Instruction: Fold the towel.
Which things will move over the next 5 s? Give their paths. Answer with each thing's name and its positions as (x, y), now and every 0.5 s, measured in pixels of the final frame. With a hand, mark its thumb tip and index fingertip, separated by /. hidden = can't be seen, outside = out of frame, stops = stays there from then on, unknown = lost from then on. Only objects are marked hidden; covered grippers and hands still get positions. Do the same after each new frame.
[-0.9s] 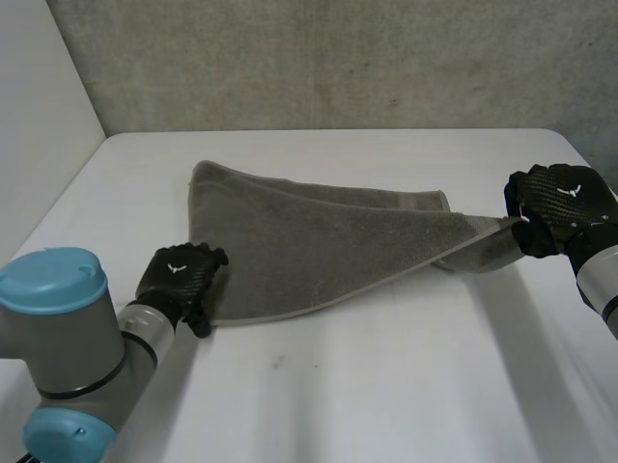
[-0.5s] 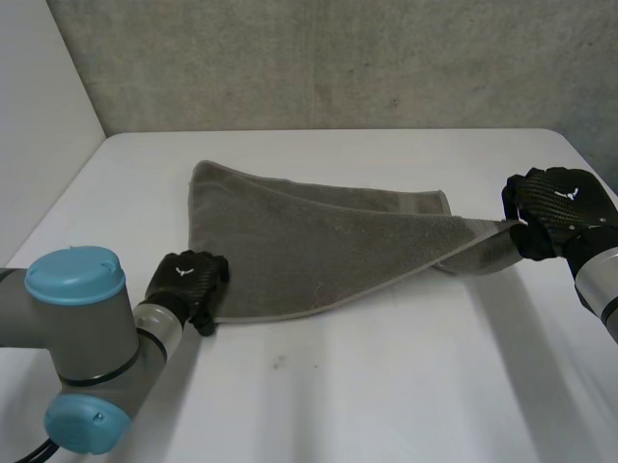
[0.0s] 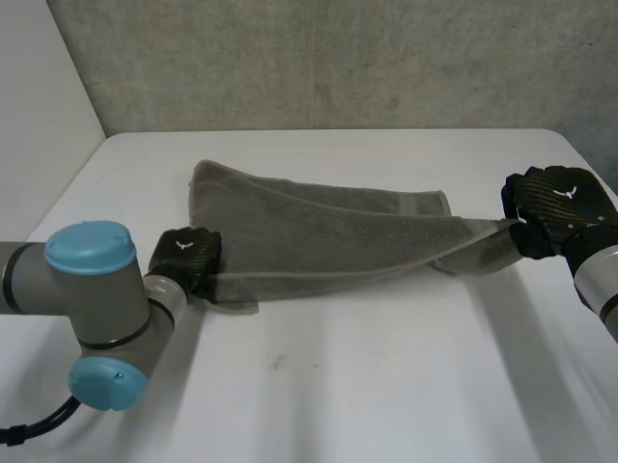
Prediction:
grey towel: (326, 236) (362, 191) (350, 209) (338, 227) (328, 240) (333, 242) (334, 242) (329, 266) (323, 264) (317, 261) (317, 261)
left robot hand: (208, 294)/(214, 274) (127, 162)/(143, 144) (157, 208)/(172, 188) (187, 254)/(200, 232) (206, 289)/(221, 265) (187, 303)/(200, 276) (139, 300)/(151, 274) (108, 290)/(127, 256) (142, 238)/(157, 207) (161, 224)/(186, 156) (161, 261)/(172, 171)
right robot hand: (516, 231)/(510, 216) (581, 128)/(573, 113) (552, 182)/(540, 163) (523, 237)/(508, 212) (517, 269)/(503, 245) (544, 261)/(535, 243) (557, 276)/(546, 257) (569, 278)/(547, 251) (500, 226)/(483, 199) (486, 203)/(463, 139) (517, 309)/(491, 252)

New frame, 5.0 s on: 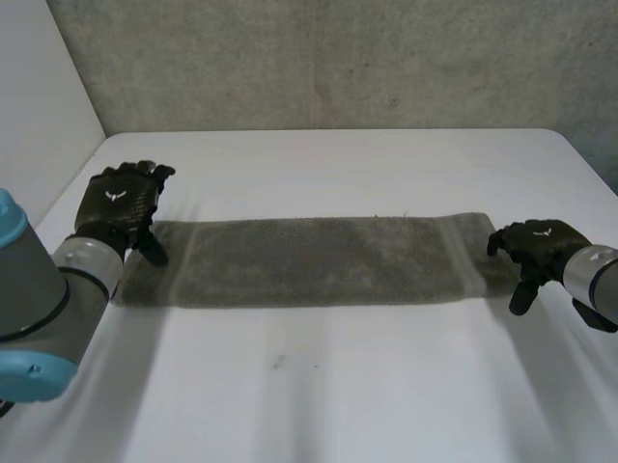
grey towel: (317, 261) (379, 269) (386, 273) (340, 274) (341, 273) (342, 273) (340, 274) (323, 271) (304, 281) stops
left robot hand: (161, 261)/(172, 171) (163, 270)/(172, 180) (164, 276)/(172, 186) (192, 282)/(205, 193) (262, 299)/(286, 210) (317, 307)/(347, 221) (263, 294)/(279, 215) (216, 291)/(229, 202) (200, 273)/(207, 180) (271, 303)/(279, 224) (212, 213)/(227, 113)
right robot hand: (517, 309)/(491, 252) (580, 283)/(569, 238) (496, 272)/(478, 231) (336, 287)/(299, 238) (395, 306)/(366, 247) (441, 321)/(422, 258) (441, 311)/(428, 277) (359, 279)/(332, 236) (285, 287)/(231, 212) (343, 302)/(324, 231) (401, 184)/(380, 90)

